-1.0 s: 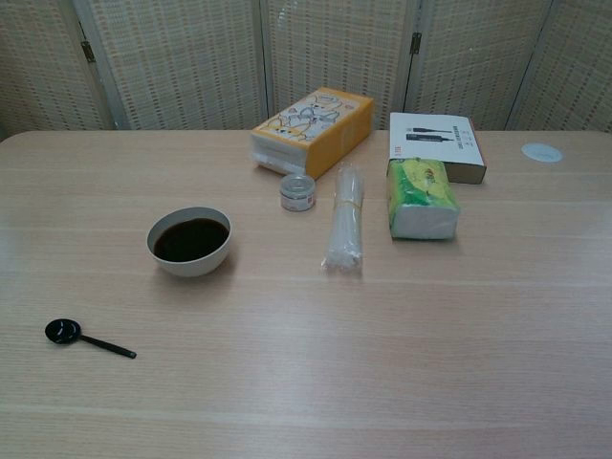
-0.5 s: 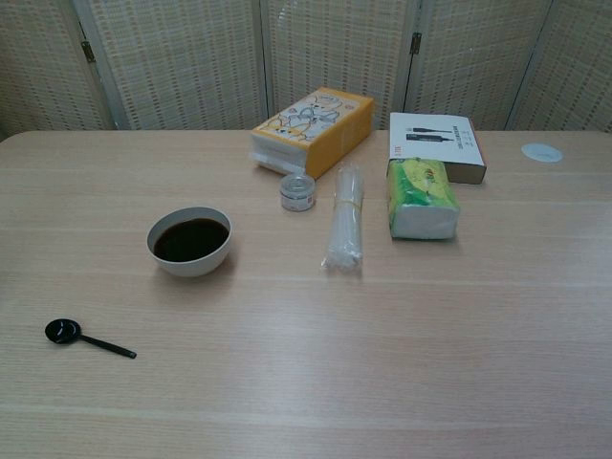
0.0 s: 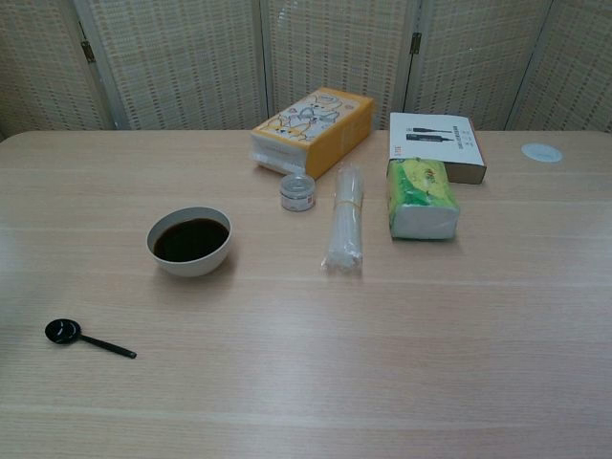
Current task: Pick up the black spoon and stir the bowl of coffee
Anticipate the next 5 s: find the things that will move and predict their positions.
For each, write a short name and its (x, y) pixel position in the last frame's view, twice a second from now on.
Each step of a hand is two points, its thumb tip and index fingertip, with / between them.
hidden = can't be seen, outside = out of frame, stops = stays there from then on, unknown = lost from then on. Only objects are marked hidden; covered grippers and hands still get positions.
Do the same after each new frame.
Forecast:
black spoon: (87, 339) (87, 339) (87, 339) (87, 339) (87, 339) (87, 339) (88, 338) (90, 335) (97, 314) (125, 250) (182, 204)
five-fingered robot hand: outside (13, 273)/(52, 217) (76, 322)/(103, 281) (97, 347)/(117, 322) (101, 351)/(118, 334) (104, 355)/(117, 340) (109, 353)/(116, 343) (112, 348)/(115, 341) (118, 325)/(120, 317) (141, 252)/(143, 244) (197, 197)/(198, 190)

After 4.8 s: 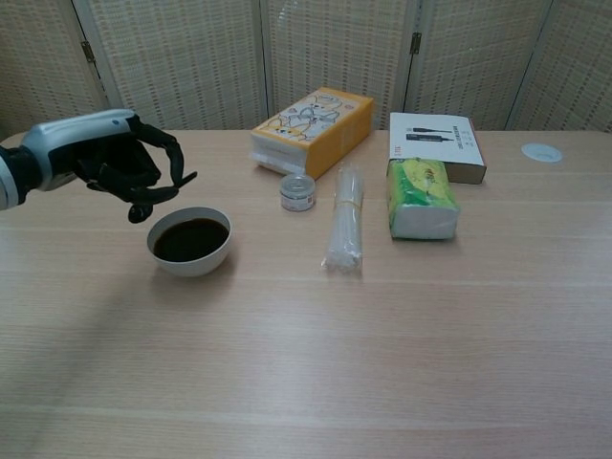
black spoon: (163, 198) (212, 212) (223, 220) (212, 227) (218, 236) (204, 227) (227, 233) (217, 232) (210, 235) (212, 233) (204, 232)
five-fingered robot hand: (177, 191)/(178, 184) (228, 206)/(228, 199) (239, 214)/(238, 207) (230, 222)/(227, 216) (234, 232)/(232, 226) (221, 221)/(218, 214) (243, 229)/(241, 224) (234, 228)/(231, 222) (227, 231)/(225, 225) (228, 230)/(227, 223) (220, 228)/(222, 185)

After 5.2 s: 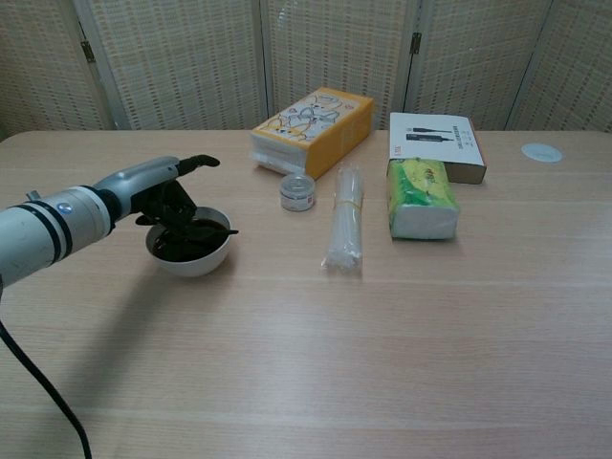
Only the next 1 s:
five-fingered robot hand: (214, 230)/(219, 164) (117, 173)/(125, 104) outside

